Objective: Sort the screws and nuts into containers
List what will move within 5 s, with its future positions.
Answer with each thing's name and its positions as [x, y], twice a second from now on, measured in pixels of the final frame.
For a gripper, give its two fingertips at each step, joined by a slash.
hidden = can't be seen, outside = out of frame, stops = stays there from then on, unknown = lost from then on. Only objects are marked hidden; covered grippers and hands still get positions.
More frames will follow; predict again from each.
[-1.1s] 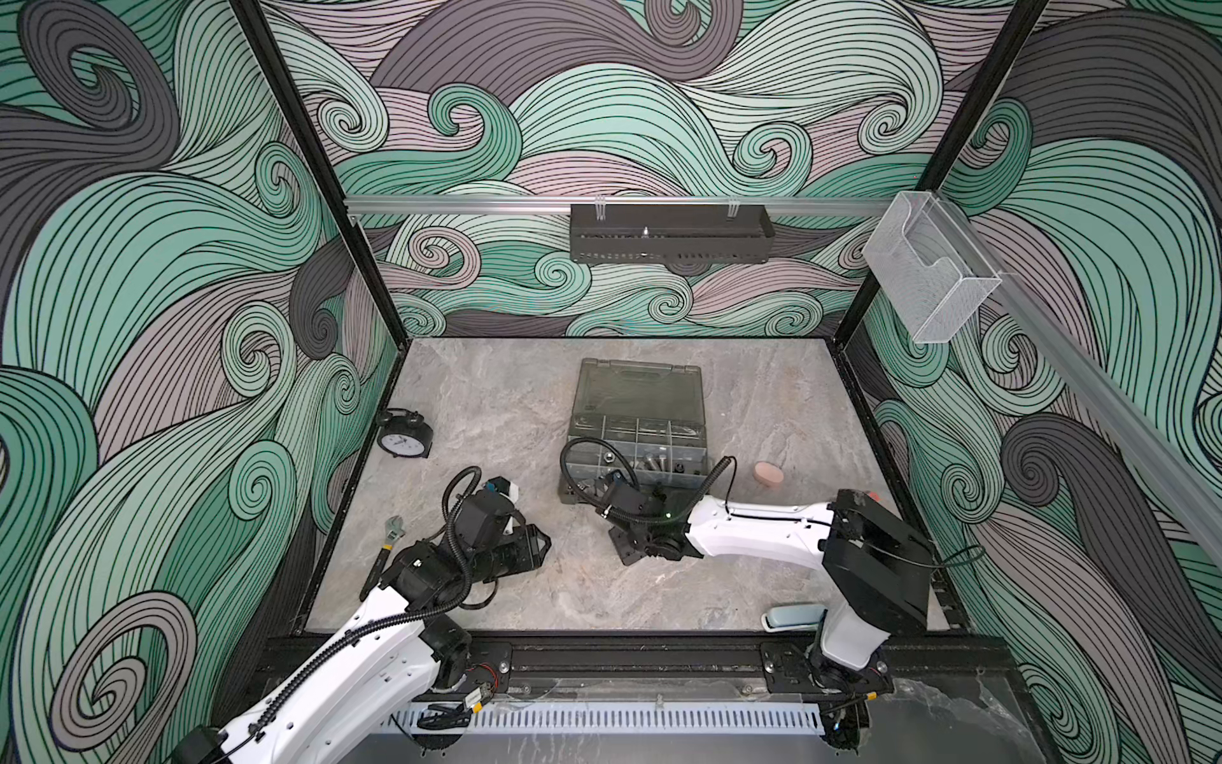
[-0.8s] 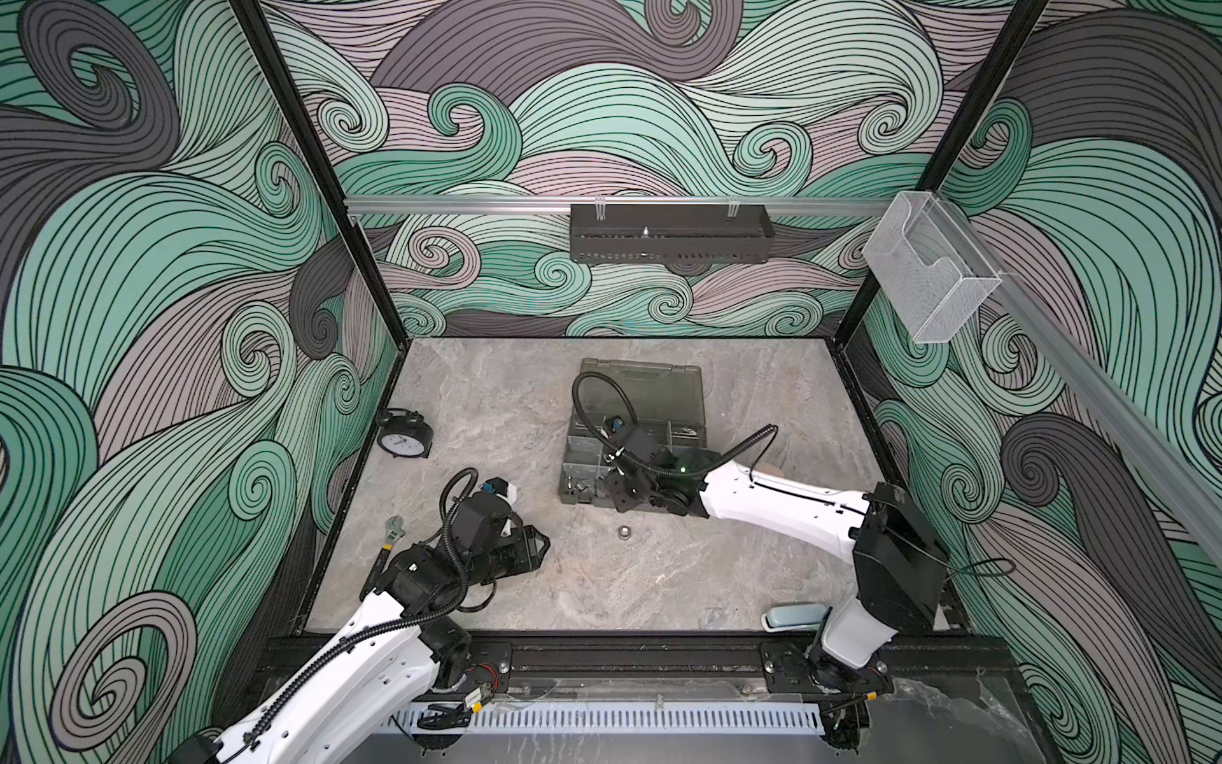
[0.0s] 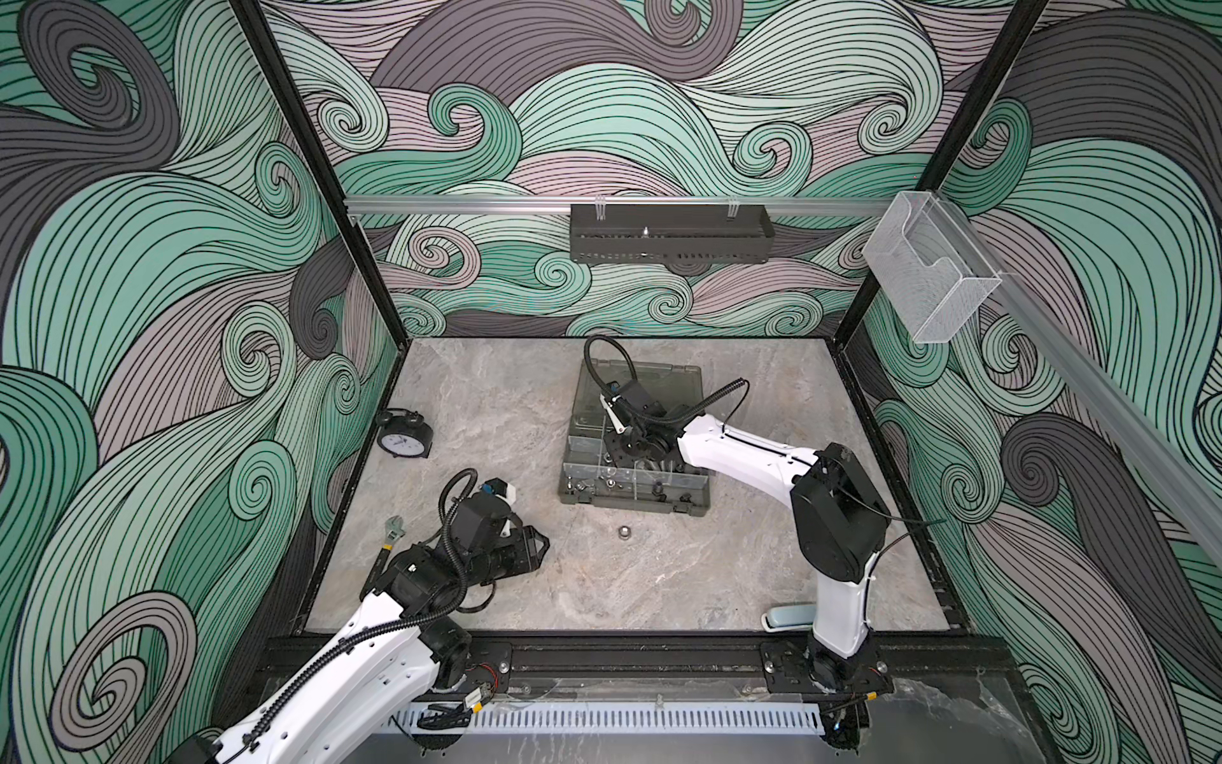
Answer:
robot's left gripper: [530, 548]/[549, 543] [530, 548]/[549, 543] [534, 551]/[553, 546] [557, 549]/[577, 548] [587, 535]/[607, 537] [610, 533]/[629, 536] [619, 532]/[638, 535] [623, 530]/[636, 533] [623, 521]/[635, 525] [621, 452]/[633, 455] [612, 449]/[631, 452]
robot's right gripper: [611, 447]/[626, 440] [610, 446]/[627, 438] [621, 443]/[638, 436] [652, 466]/[670, 459] [686, 498]/[706, 492] [700, 512]/[719, 507] [701, 513]/[721, 508] [701, 516]/[722, 512] stops

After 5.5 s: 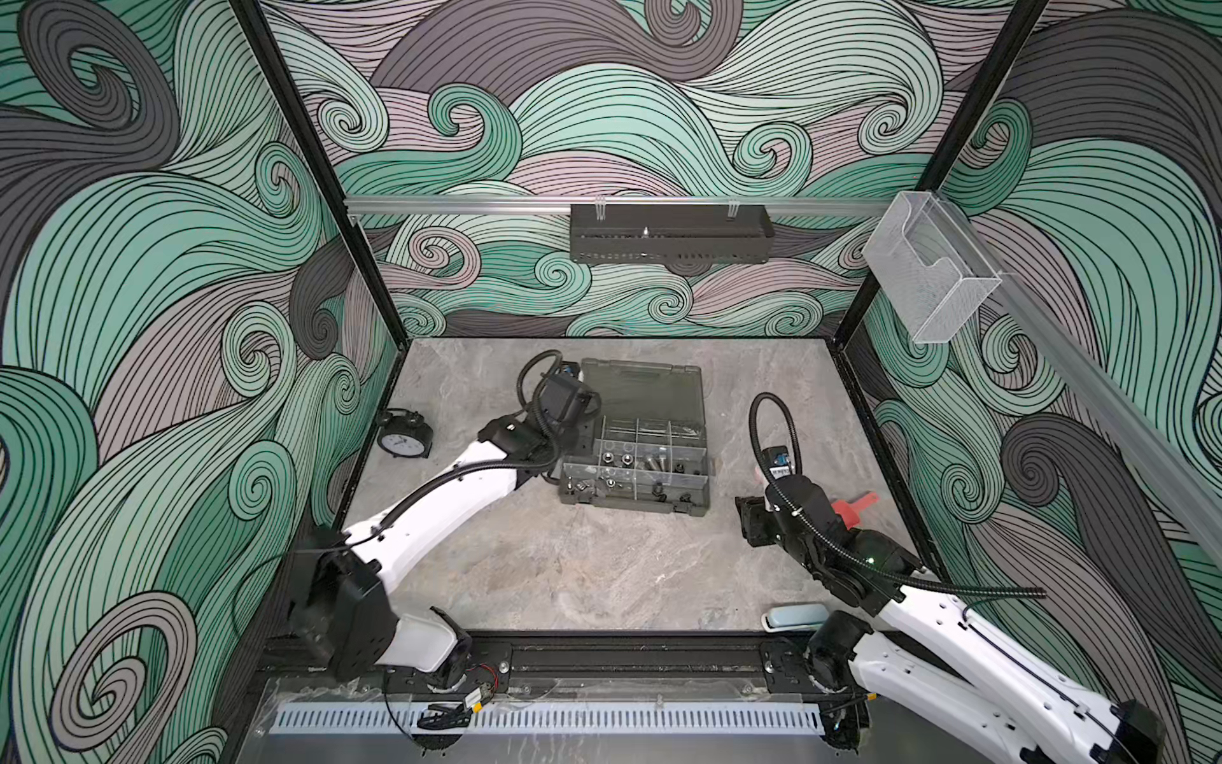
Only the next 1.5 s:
robot's left gripper: [562, 423]/[587, 426] [430, 457]/[473, 450] [440, 447]/[485, 442] [447, 444]/[491, 440]
robot's right gripper: [737, 500]/[765, 496] [776, 454]/[823, 460] [770, 443]/[818, 449] [763, 436]/[810, 440]

